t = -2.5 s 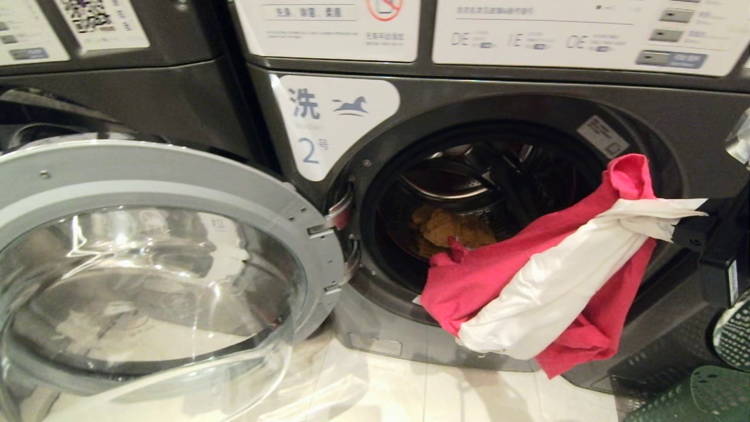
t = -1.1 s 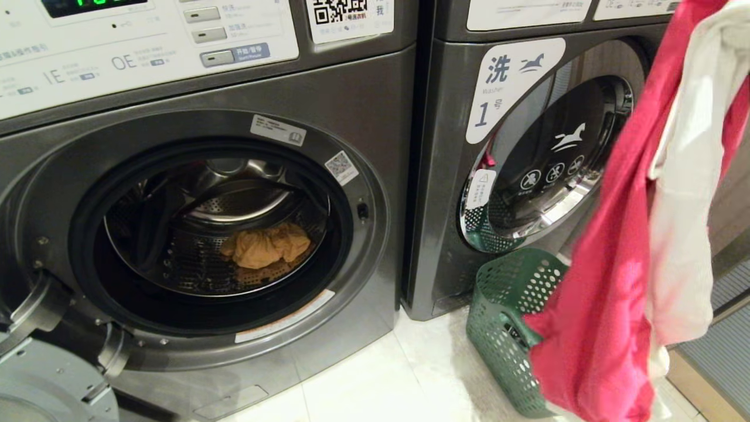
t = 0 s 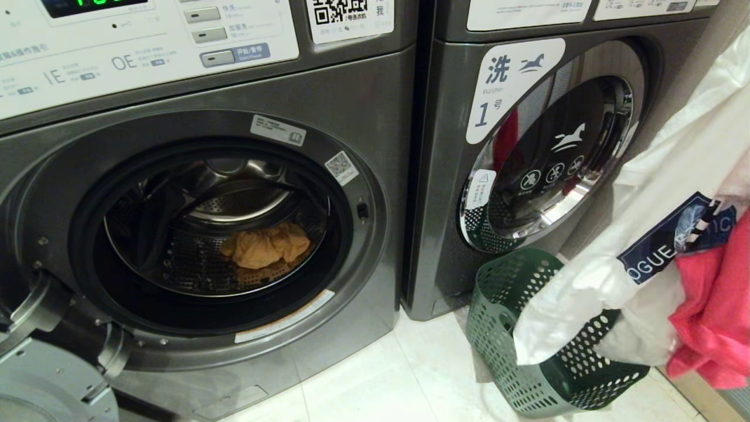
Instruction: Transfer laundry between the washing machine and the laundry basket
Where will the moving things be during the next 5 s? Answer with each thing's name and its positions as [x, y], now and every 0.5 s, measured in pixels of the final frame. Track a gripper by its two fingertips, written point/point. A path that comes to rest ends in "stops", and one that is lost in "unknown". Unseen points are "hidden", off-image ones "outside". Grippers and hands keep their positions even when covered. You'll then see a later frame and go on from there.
pink-red garment: [717, 305] [669, 281] [623, 274] [591, 307] [565, 332] [539, 351] [536, 358] [536, 358] [536, 358] [536, 358] hidden
white printed T-shirt: [645, 240] [621, 240] [594, 253] [564, 290] [537, 302] [511, 310] [507, 319] [507, 319] [507, 319] [507, 319] hidden
yellow garment: [267, 252] [267, 252] [267, 252] [267, 252] [267, 252] [267, 252] [267, 252] [267, 252] [267, 252] [267, 252] [315, 248]
robot's right gripper: outside outside [732, 118]/[738, 117] [646, 212]/[650, 212] [619, 235]/[634, 232] [612, 238]/[644, 232] [674, 287]/[676, 286] outside outside outside outside

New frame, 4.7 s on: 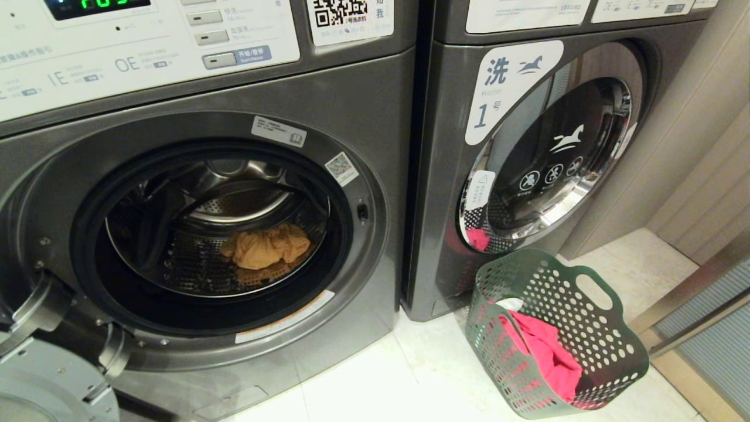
yellow garment: [267, 252] [338, 247] [410, 241] [472, 238] [498, 244] [506, 244] [511, 232] [518, 213] [526, 196] stops
robot's right gripper: outside outside outside outside outside outside outside outside outside outside [687, 410]/[689, 408]

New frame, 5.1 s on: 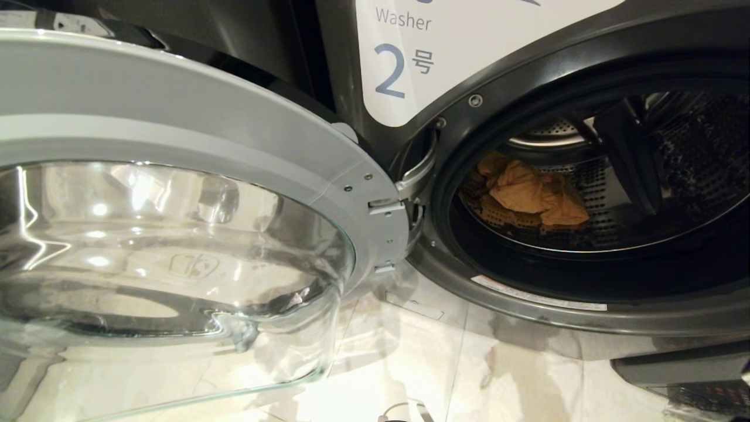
robot's right gripper: [671, 409]/[672, 407] [583, 331]/[584, 330] [557, 304]/[576, 299] [533, 250]/[571, 252] [514, 231]/[559, 237] [507, 225]/[554, 233] [508, 225]/[557, 233] [509, 208]/[556, 215] [503, 179]/[549, 185] [498, 188]/[541, 192] [506, 195]/[545, 200]

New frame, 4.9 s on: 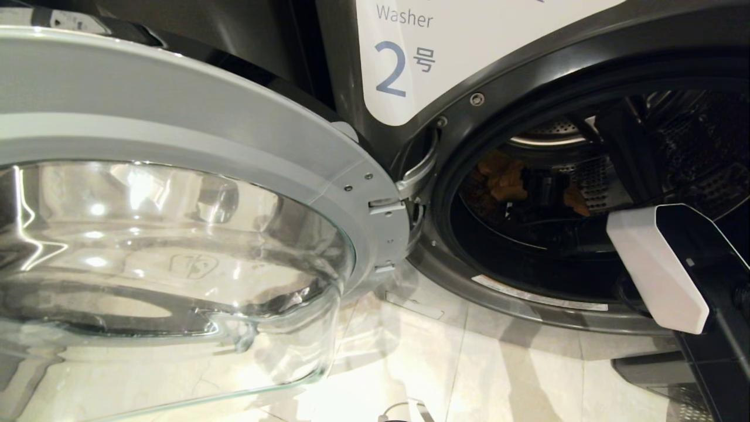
yellow garment: [527, 193] [527, 193] [525, 191] [518, 190] [517, 192] [530, 204] [565, 225] [629, 273] [656, 309] [669, 349] [653, 353]
robot's right gripper: [504, 195]/[546, 200] [522, 199]/[530, 200] [526, 192]/[529, 193] [532, 173]/[535, 174] [532, 178]/[535, 179] [553, 190]/[556, 190] [609, 220]/[613, 220] [726, 282]/[730, 280] outside outside outside

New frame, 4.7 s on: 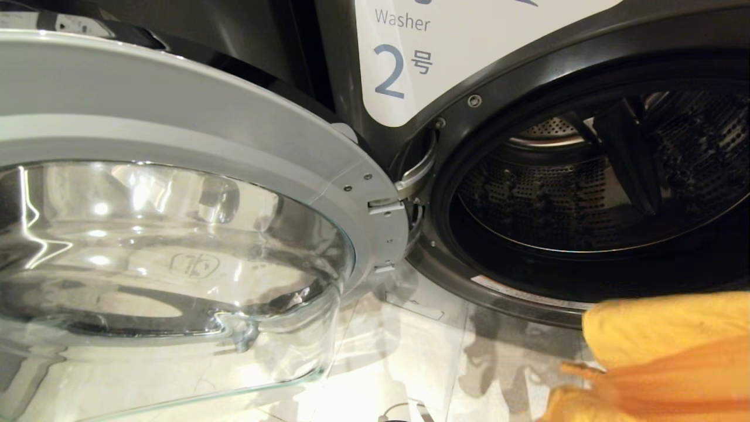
pink-red garment: hidden hidden hidden hidden hidden hidden [665, 400] [614, 365] [614, 358] stops
yellow garment: [674, 363] [643, 348] [635, 346] [638, 351] [628, 343] [618, 334] [636, 324] [639, 285] [639, 209] [645, 233] [658, 214]
robot's right gripper: outside outside outside outside outside outside outside [637, 32]/[637, 29] outside outside outside

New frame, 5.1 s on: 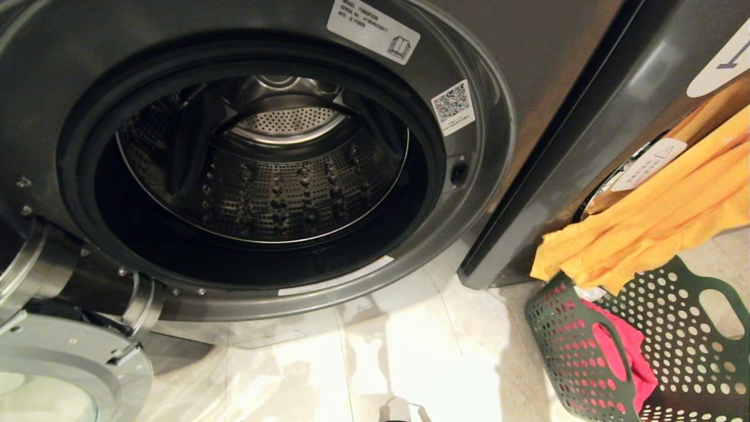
pink-red garment: [614, 358] [614, 358] [614, 358] [614, 358] [614, 358] [614, 358] [614, 358] [614, 358] [614, 358] [613, 363] [610, 374]
yellow garment: [660, 211] [669, 216] [667, 247] [663, 291] [626, 320] [611, 326] [611, 326] [611, 326] [611, 326] [609, 329] [606, 336]

